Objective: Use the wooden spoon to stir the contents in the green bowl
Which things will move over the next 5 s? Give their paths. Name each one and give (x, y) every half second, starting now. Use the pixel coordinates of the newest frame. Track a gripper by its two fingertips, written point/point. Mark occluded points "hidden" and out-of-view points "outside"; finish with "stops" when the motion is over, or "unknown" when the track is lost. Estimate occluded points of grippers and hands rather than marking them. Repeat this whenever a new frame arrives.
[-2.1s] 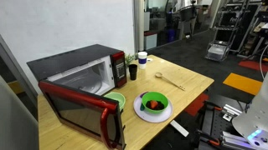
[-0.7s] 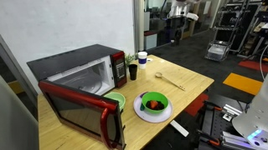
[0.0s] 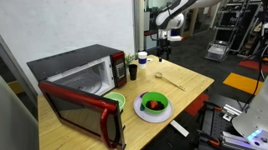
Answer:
gripper: (167, 60)/(161, 62) (168, 70)/(162, 73) (171, 75)/(165, 79) (173, 74)/(168, 79) (172, 73)/(167, 78) (169, 73)/(163, 77) (170, 74)/(164, 78) (170, 75)/(165, 79) (170, 75)/(165, 79) (173, 74)/(167, 77) (171, 77)/(165, 80)

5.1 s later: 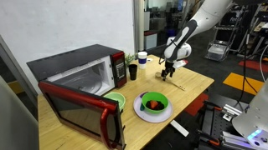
wooden spoon: (169, 81) (169, 81) (169, 81) (169, 82) (169, 82) (171, 82) (173, 82) (175, 82) (182, 78) (186, 75) (187, 74)
gripper: (171, 77)/(165, 80) (171, 78)/(164, 82) (170, 79)/(165, 82) (167, 80)/(165, 81) (166, 80)/(165, 81) (164, 82)/(163, 83) (166, 84)/(165, 86) (169, 81)/(168, 83) (175, 77)/(175, 80) (178, 76)/(178, 78) (178, 75)/(178, 78)

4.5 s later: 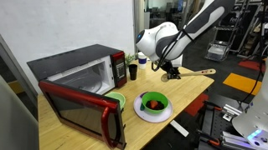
wooden spoon: (187, 75) (187, 74) (186, 73) (186, 73) (186, 73) (181, 73) (175, 73) (173, 77) (171, 80) (169, 82) (168, 82)
gripper: (179, 76)/(178, 78) (178, 75)/(178, 78) (178, 75)/(178, 77) (178, 75)/(178, 77) (178, 75)/(178, 78) (177, 76)/(177, 79) (167, 77)/(168, 80) (167, 82)/(168, 85) (166, 85)/(167, 88) (165, 87)/(166, 89) (165, 87)/(166, 89)

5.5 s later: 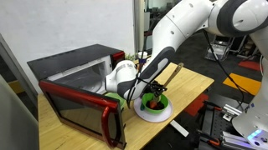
wooden spoon: (167, 83) (167, 83) (167, 83) (167, 83) (166, 86) (164, 87) (163, 88) (164, 88) (165, 88) (163, 89) (161, 90)
red microwave door: (82, 113) (82, 113) (82, 113) (82, 113) (81, 115) (79, 117) (77, 119) stops
gripper: (164, 87)/(166, 89) (164, 87)/(166, 89) (164, 87)/(166, 89) (164, 87)/(166, 89) (163, 90)/(165, 92) (161, 92)/(163, 95) (161, 92)/(163, 94) (162, 91)/(164, 94) (164, 91)/(165, 94) (161, 91)/(163, 94) (157, 92)/(159, 94)

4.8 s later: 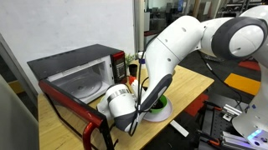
wooden spoon: (161, 90) (161, 91) (164, 91) (167, 91) (165, 91) (163, 90) (166, 91) (171, 92) (172, 86) (173, 79) (175, 73)
gripper: (158, 91)/(160, 94) (158, 92)/(160, 94) (162, 93)/(164, 95) (166, 93)/(168, 96) (163, 91)/(165, 94) (159, 90)/(161, 93) (161, 93)/(164, 95) (169, 94)/(171, 98) (168, 90)/(170, 93) (167, 82)/(169, 85) (171, 76)/(173, 79)

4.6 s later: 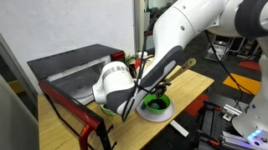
wooden spoon: (173, 77) (175, 72) (178, 66) (181, 62) (183, 64) (184, 64) (182, 65) (175, 67) (168, 70) (170, 66) (172, 62)
gripper: (168, 81)/(169, 84) (172, 75)/(173, 78) (173, 67)/(175, 70) (171, 65)/(172, 68) (171, 68)/(173, 70) (171, 68)/(173, 70) (167, 70)/(169, 73) (162, 70)/(163, 72) (165, 69)/(165, 71) (163, 71)/(162, 72) (170, 60)/(169, 60)

